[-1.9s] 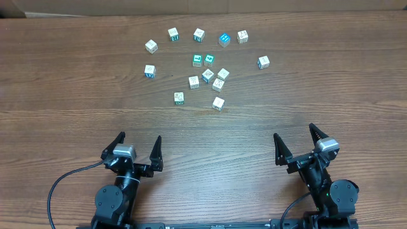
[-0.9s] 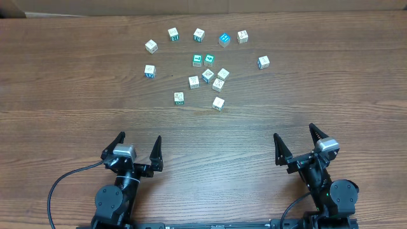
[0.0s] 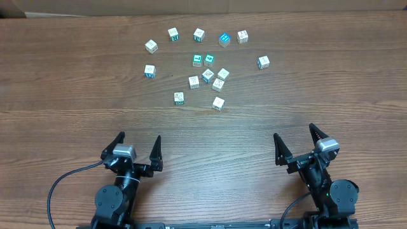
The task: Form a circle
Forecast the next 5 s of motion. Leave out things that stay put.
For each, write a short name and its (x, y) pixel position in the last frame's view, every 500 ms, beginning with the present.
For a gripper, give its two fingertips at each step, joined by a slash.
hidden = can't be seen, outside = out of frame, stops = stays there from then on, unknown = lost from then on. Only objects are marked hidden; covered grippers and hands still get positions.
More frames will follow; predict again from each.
robot's left gripper: (124, 134)/(156, 137) (108, 126)/(145, 129) (109, 90)/(150, 93) (164, 84)/(184, 85) (196, 96)/(196, 96) (193, 91)/(211, 93) (188, 88)/(218, 92) (190, 84)/(219, 85) (194, 85)/(223, 88) stops

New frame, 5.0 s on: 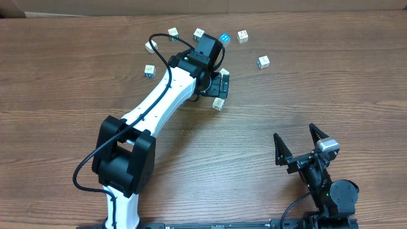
robot's left gripper: (194, 88)/(223, 90) (195, 87)/(224, 91) (198, 88)/(226, 93) (198, 93)/(226, 98) (199, 93)/(226, 98) (199, 92)/(226, 97) (199, 91)/(227, 96) (199, 91)/(223, 96) (208, 94)/(228, 99) (209, 99)/(225, 103) (212, 101)/(221, 104)

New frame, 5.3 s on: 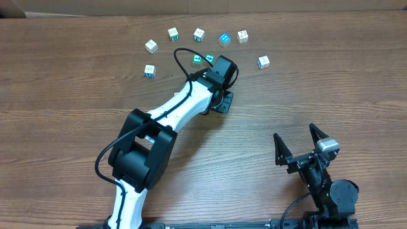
robot's left gripper: (216, 103)/(222, 105) (213, 111)/(219, 112) (212, 111)/(218, 112) (216, 119)/(223, 120) (215, 122)/(221, 122) (214, 124)/(223, 124) (214, 124)/(223, 124) (210, 124)/(226, 123) (207, 123)/(228, 123) (204, 45)/(230, 47) (186, 9)/(216, 7)

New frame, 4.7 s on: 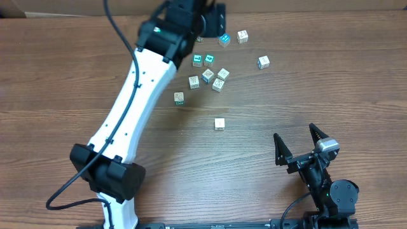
white letter block: (218, 85) (218, 85) (218, 85) (218, 85) (218, 85) (218, 85) (223, 85) (229, 86) (234, 87) stops
robot's left gripper: (188, 14)/(219, 13) (191, 18)/(216, 18) (197, 52)/(213, 53) (200, 61)/(210, 62) (201, 76)/(210, 77) (200, 85)/(210, 86) (211, 86)/(223, 88) (216, 83)/(231, 85) (220, 85)/(232, 87) (191, 93)/(209, 95) (181, 88)/(198, 88)

